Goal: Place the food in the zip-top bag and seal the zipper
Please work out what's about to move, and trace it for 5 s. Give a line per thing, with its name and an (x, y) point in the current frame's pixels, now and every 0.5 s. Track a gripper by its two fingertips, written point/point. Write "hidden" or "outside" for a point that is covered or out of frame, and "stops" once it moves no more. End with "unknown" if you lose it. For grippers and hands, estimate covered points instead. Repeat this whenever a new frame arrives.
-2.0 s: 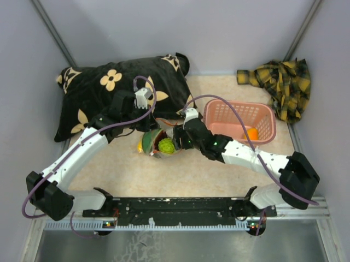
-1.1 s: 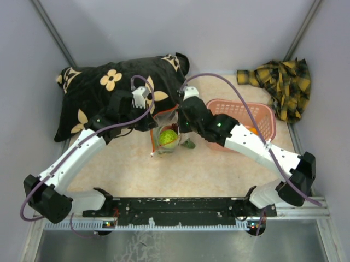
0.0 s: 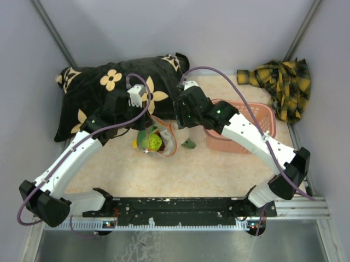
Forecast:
orange mango: hidden hidden (248, 135) (248, 135) hidden hidden hidden hidden (246, 128) (236, 119) (212, 119)
bumpy green fruit: (153, 142) (154, 141) (159, 141) stops
robot's right gripper: (178, 122)/(190, 119) (203, 118)/(222, 116) (230, 129)/(249, 131) (239, 135)/(257, 137) (240, 141)/(257, 144) (235, 136)/(252, 140) (238, 134)/(251, 139) (242, 136)/(255, 141) (241, 124)/(255, 129) (233, 115)/(247, 119) (201, 120)/(214, 120)

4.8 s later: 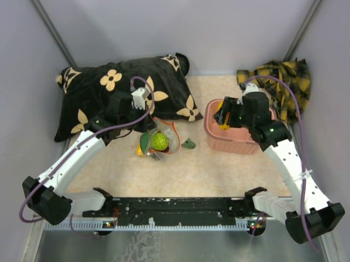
clear zip-top bag with red zipper: (159, 139) (159, 140) (159, 140) (160, 141) (161, 141) (160, 143) (158, 143) (156, 145) (156, 147) (171, 146) (174, 149)
orange mango: (224, 115) (195, 124) (172, 136) (170, 133) (167, 130) (170, 131) (168, 133) (166, 135) (167, 134) (180, 133) (182, 137)
bumpy green fruit: (160, 141) (160, 142) (160, 142) (162, 141) (165, 140) (165, 140) (162, 143) (159, 144) (158, 144) (173, 142) (176, 145)
watermelon slice: (148, 142) (149, 142) (148, 142) (150, 144) (151, 145) (152, 147) (149, 148) (147, 149) (147, 151) (165, 150) (168, 154)
yellow fruit: (142, 150) (142, 150) (142, 150) (144, 151) (146, 153) (146, 156) (144, 156) (143, 158) (145, 161) (165, 162) (168, 166)
robot's left gripper: (156, 125)/(156, 125) (157, 126)/(157, 126) (157, 126)/(157, 126) (158, 127)/(158, 127) (162, 129)/(162, 129) (162, 128)/(162, 128) (159, 129)/(159, 129) (158, 132)/(158, 132) (164, 133)/(164, 133) (179, 125)/(179, 125) (173, 136)/(173, 136)
robot's right gripper: (215, 116)/(229, 117) (185, 130)/(198, 127) (164, 144)/(174, 139) (160, 143)/(171, 139) (161, 134)/(173, 131) (159, 132)/(174, 129) (159, 137)/(172, 134) (154, 140)/(165, 137) (157, 136)/(169, 134) (174, 126)/(188, 124) (171, 138)/(186, 134)

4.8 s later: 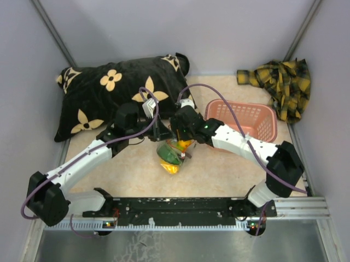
clear zip-top bag with red zipper: (174, 149) (172, 150) (170, 150) (170, 150) (169, 150) (168, 150) (167, 151) (167, 150) (169, 145) (175, 137) (177, 132)
orange mango: (182, 136) (181, 137) (181, 137) (179, 136) (178, 134) (175, 134) (177, 140) (179, 140) (180, 136) (181, 128) (181, 125)
bumpy green fruit: (176, 145) (175, 146) (175, 146) (174, 146) (173, 146) (171, 146) (170, 147) (170, 148) (172, 144) (175, 137) (175, 132)
watermelon slice: (170, 154) (166, 155) (164, 156) (163, 156) (162, 156) (160, 156) (157, 156) (157, 156) (163, 152) (175, 146) (181, 143)
yellow fruit: (169, 165) (166, 166) (164, 167) (164, 167) (163, 168) (161, 168) (157, 169) (157, 168) (163, 165) (175, 157) (183, 153)
robot's left gripper: (175, 135)/(175, 135) (171, 137)/(171, 137) (172, 135)/(172, 135) (168, 134)/(168, 134) (162, 136)/(162, 136) (164, 135)/(164, 135) (165, 135)/(165, 135) (165, 135)/(165, 135) (165, 135)/(165, 135) (164, 134)/(164, 134) (162, 130)/(163, 130)
robot's right gripper: (173, 136)/(187, 133) (170, 139)/(186, 134) (171, 138)/(188, 133) (173, 136)/(189, 132) (169, 137)/(185, 132) (164, 135)/(177, 131) (167, 130)/(181, 126) (186, 133)/(195, 132) (188, 139)/(192, 138) (188, 133)/(188, 133) (189, 122)/(189, 122)

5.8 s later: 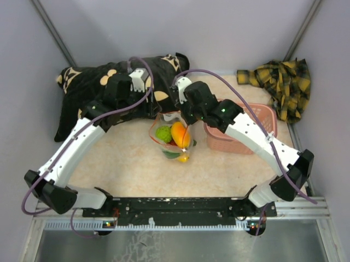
clear zip-top bag with red zipper: (172, 136) (175, 135) (175, 135) (175, 133) (171, 129) (161, 128) (156, 130) (160, 132) (164, 135) (167, 137) (167, 137)
orange mango: (180, 135) (182, 133) (180, 132) (179, 130) (174, 127) (166, 128) (163, 131) (166, 134) (170, 135) (173, 136) (173, 137)
bumpy green fruit: (164, 134) (165, 134) (165, 133) (164, 135) (159, 136) (149, 135) (144, 133) (147, 135) (153, 135) (157, 136) (157, 137)
watermelon slice: (173, 150) (176, 149) (175, 148) (174, 147) (171, 145) (160, 145) (152, 146) (155, 148) (161, 150) (164, 151) (164, 151)
yellow fruit: (183, 156) (187, 153) (187, 152) (187, 150) (184, 147) (170, 146) (163, 149) (166, 152) (170, 157) (172, 160) (172, 160)
robot's left gripper: (151, 107)/(162, 109) (151, 114)/(162, 117) (154, 122)/(163, 121) (158, 119)/(158, 119) (155, 117)/(155, 117) (149, 116)/(149, 116) (147, 117)/(147, 117) (147, 117)/(147, 117) (142, 111)/(149, 112) (162, 112)/(169, 120) (175, 123)/(178, 132)
robot's right gripper: (182, 115)/(183, 115) (180, 115)/(180, 115) (178, 115)/(178, 114) (176, 120)/(182, 115) (189, 142)/(201, 129) (187, 137)/(198, 125) (180, 133)/(186, 122) (179, 133)/(180, 130) (181, 131)/(181, 130) (180, 134)/(180, 133) (181, 135)/(181, 134)

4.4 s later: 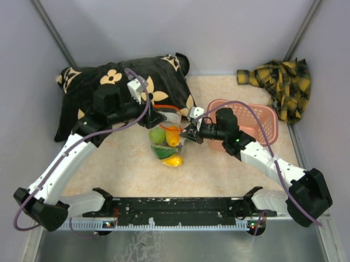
clear zip-top bag with red zipper: (167, 136) (167, 137) (167, 138) (168, 138) (168, 139) (168, 140) (169, 141) (170, 143) (171, 144) (171, 145) (173, 147)
bumpy green fruit: (157, 136) (157, 137) (157, 138) (158, 140) (158, 141) (157, 143) (156, 145) (158, 146) (159, 147) (159, 147) (162, 150)
watermelon slice: (164, 151) (164, 151) (165, 152) (166, 153) (167, 154) (170, 154) (170, 155) (172, 155) (172, 156) (173, 156) (177, 157)
yellow fruit: (172, 160) (172, 160) (173, 161) (174, 161) (176, 160) (180, 158) (182, 159) (184, 159) (185, 159) (185, 159) (189, 159)
robot's left gripper: (157, 110)/(166, 117) (173, 122)/(178, 131) (177, 128)/(179, 135) (177, 133)/(177, 133) (175, 131)/(175, 131) (175, 131)/(175, 131) (173, 128)/(174, 131) (175, 120)/(177, 130) (184, 124)/(184, 132) (184, 130)/(184, 132) (181, 131)/(181, 132)

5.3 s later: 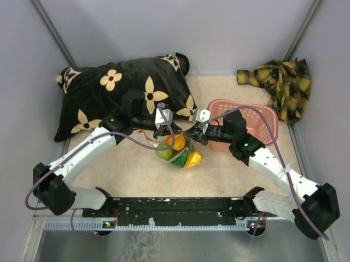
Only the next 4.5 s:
clear zip-top bag with red zipper: (174, 148) (176, 148) (175, 148) (176, 147) (177, 146) (176, 148) (175, 152) (177, 153) (184, 150) (189, 147)
orange mango: (177, 141) (177, 143) (177, 142) (179, 142) (180, 141) (179, 143) (178, 147) (180, 147) (187, 143) (192, 140)
bumpy green fruit: (164, 151) (165, 153) (164, 152) (166, 152) (168, 152) (166, 154) (163, 157) (166, 158) (174, 157) (179, 153)
watermelon slice: (179, 157) (181, 159) (180, 159) (183, 157) (186, 155) (184, 157) (182, 162) (184, 163) (192, 159) (197, 155)
yellow fruit: (192, 159) (194, 160) (193, 160) (196, 158) (199, 156) (197, 158) (194, 163) (197, 163) (204, 158) (209, 155)
robot's left gripper: (181, 131)/(181, 132) (181, 132)/(181, 133) (181, 132)/(181, 133) (178, 129)/(178, 130) (173, 129)/(173, 130) (173, 134)/(173, 135) (175, 139)/(175, 140) (175, 139)/(175, 140) (172, 136)/(172, 138) (164, 134)/(164, 135)
robot's right gripper: (183, 133)/(183, 132) (181, 135)/(182, 130) (180, 133)/(180, 132) (186, 129)/(186, 129) (195, 127)/(195, 127) (192, 134)/(196, 124) (177, 141)/(179, 132) (179, 139)/(180, 139) (193, 130)/(193, 130) (201, 127)/(201, 127)

